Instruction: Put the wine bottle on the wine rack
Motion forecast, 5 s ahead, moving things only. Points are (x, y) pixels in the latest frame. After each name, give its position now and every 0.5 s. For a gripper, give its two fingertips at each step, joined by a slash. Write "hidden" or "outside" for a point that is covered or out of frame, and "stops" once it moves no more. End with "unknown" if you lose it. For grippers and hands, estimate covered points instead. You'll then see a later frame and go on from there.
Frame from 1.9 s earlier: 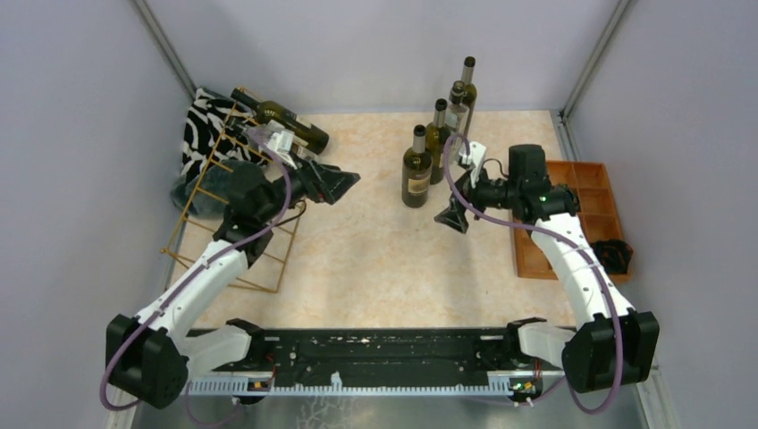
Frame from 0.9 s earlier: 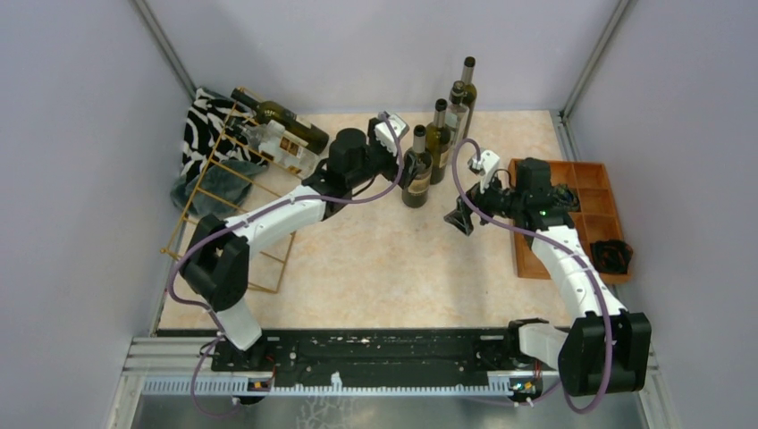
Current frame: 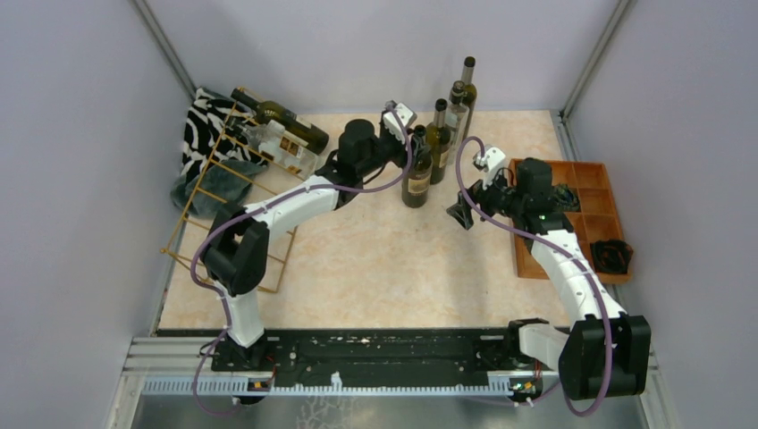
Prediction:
green wine bottle with tan label: (416, 173) (415, 174) (411, 194) (407, 214) (405, 215) (402, 214) (400, 216) (401, 220) (401, 224) (399, 223) (390, 222)
robot's left gripper: (413, 131)/(430, 146) (421, 138)/(427, 144) (401, 163)/(406, 166) (389, 173)/(393, 174) (382, 171)/(385, 171) (376, 166)/(379, 166) (367, 168)/(374, 167) (359, 164)/(368, 167) (370, 180)/(376, 179) (377, 180)/(379, 180) (369, 184)/(370, 183)
robot's right gripper: (448, 209)/(472, 188) (445, 213)/(467, 191) (434, 228)/(446, 202) (416, 245)/(423, 221) (409, 250)/(416, 228) (407, 252)/(413, 235) (407, 255)/(412, 240) (409, 260)/(413, 244) (409, 263)/(413, 247) (409, 263)/(413, 246) (407, 258)/(410, 236)

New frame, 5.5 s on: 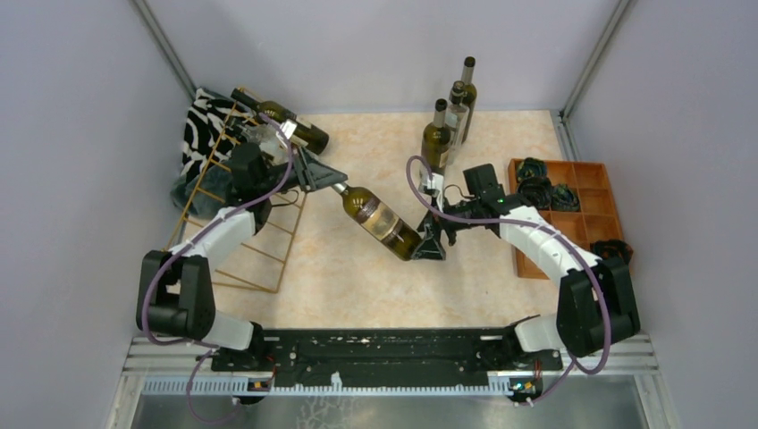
green wine bottle with tan label: (378, 220) (360, 210) (336, 191) (317, 180) (304, 177) (293, 174) (287, 172) (283, 171) stops
robot's left gripper: (344, 177)/(346, 176) (323, 170)/(325, 169) (296, 154)/(300, 152) (275, 145)/(280, 143) (264, 145)/(270, 143) (255, 144)/(262, 141) (250, 142)/(257, 139) (243, 140)/(250, 137) (244, 140)/(252, 136) (239, 138)/(250, 134) (227, 142)/(246, 134)
robot's right gripper: (412, 255)/(417, 230) (418, 248)/(426, 221) stops

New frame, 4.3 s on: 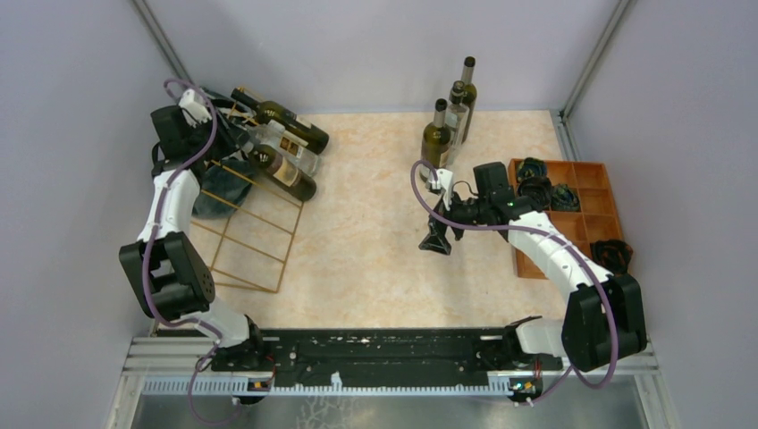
robot's left gripper: (242, 138)/(251, 134) (230, 142)/(247, 134) (222, 143)/(244, 134) (220, 142)/(244, 132) (219, 141)/(245, 131) (215, 139)/(242, 129) (199, 141)/(228, 127) (180, 133)/(210, 116) (206, 145)/(231, 130) (262, 170)/(277, 169) (328, 216)/(335, 228)
robot's right gripper: (419, 246)/(429, 218) (419, 246)/(429, 218) (419, 246)/(429, 218) (419, 246)/(429, 218) (419, 246)/(429, 218) (419, 246)/(429, 218) (419, 246)/(429, 218) (419, 246)/(429, 217) (421, 247)/(429, 218) (428, 244)/(437, 215) (435, 243)/(445, 215)

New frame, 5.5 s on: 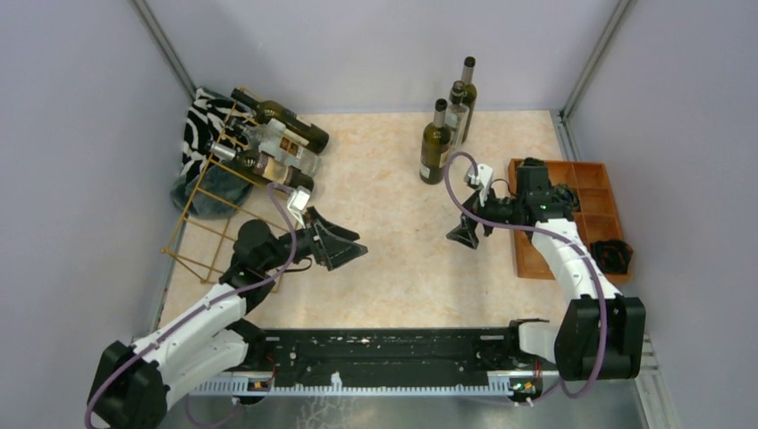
green wine bottle with white label: (436, 148) (436, 148) (436, 148) (436, 148) (432, 150) (415, 166) (392, 193) stops
robot's left gripper: (359, 235)/(367, 247) (374, 242)/(388, 254) (374, 247)/(390, 258) (371, 246)/(386, 258) (369, 247)/(385, 258) (364, 241)/(381, 254) (354, 230)/(373, 246) (354, 200)/(375, 217) (360, 153)/(390, 164) (370, 137)/(407, 144) (376, 144)/(410, 152)
robot's right gripper: (447, 235)/(461, 208) (447, 227)/(463, 202) (444, 176)/(461, 150) (432, 122)/(453, 99) (429, 114)/(434, 108) (406, 129)/(410, 123) (385, 167)/(390, 152) (399, 186)/(409, 153) (431, 226)/(443, 198) (439, 225)/(455, 196) (440, 224)/(456, 195)

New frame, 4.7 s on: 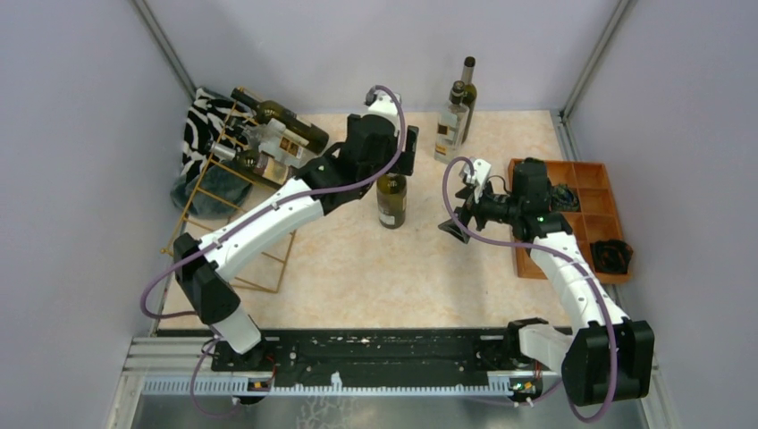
green wine bottle with white label: (392, 193) (392, 193) (389, 194) (382, 196) (381, 197) (369, 199) (347, 191) (307, 186) (286, 187) (277, 191) (274, 192)
robot's left gripper: (372, 143)/(409, 151) (379, 148)/(407, 155) (390, 154)/(401, 158) (382, 159)/(393, 164) (361, 148)/(370, 150) (342, 148)/(350, 148) (313, 141)/(320, 139) (262, 144)/(268, 141) (241, 147)/(249, 143) (235, 151)/(244, 148) (234, 153)/(243, 149)

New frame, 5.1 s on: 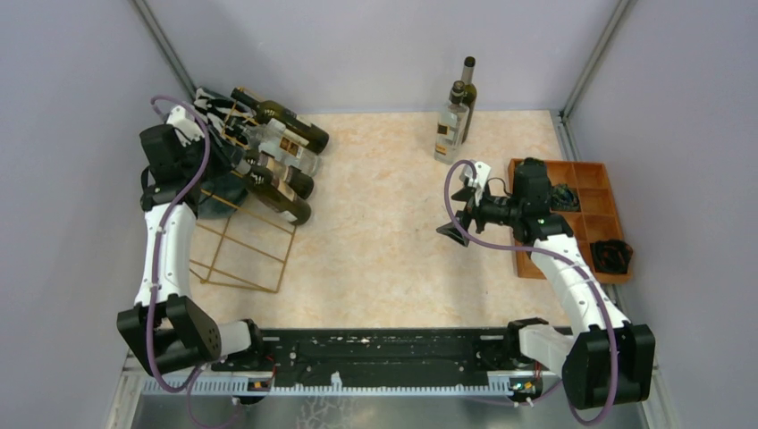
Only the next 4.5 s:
robot's left gripper: (234, 154)/(243, 150) (234, 157)/(243, 153) (220, 164)/(240, 154) (205, 172)/(234, 155) (182, 184)/(209, 160) (192, 175)/(219, 152) (341, 200)/(354, 210) (358, 223)/(369, 235) (351, 224)/(362, 239) (351, 226)/(364, 241)
robot's right gripper: (437, 228)/(451, 198) (437, 228)/(451, 198) (437, 229)/(451, 199) (437, 229)/(451, 199) (437, 229)/(451, 199) (437, 229)/(451, 199) (446, 216)/(463, 192) (447, 165)/(468, 144) (452, 131)/(473, 111) (450, 126)/(469, 109)

